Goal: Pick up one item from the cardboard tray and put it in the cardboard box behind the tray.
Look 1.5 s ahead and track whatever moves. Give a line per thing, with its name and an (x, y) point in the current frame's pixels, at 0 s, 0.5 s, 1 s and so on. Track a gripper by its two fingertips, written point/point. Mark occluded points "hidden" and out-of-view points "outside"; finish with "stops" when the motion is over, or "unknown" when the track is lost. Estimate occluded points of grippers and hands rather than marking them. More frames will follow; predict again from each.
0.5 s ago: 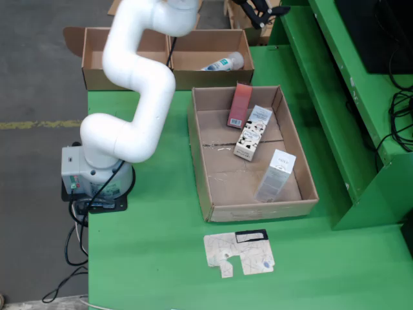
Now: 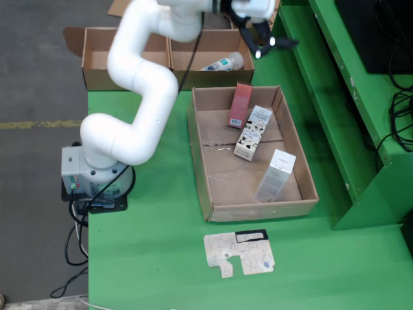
black two-finger gripper: (298, 43)/(319, 0) (286, 108)/(331, 47) (245, 138)/(315, 105) (220, 137)/(296, 122)

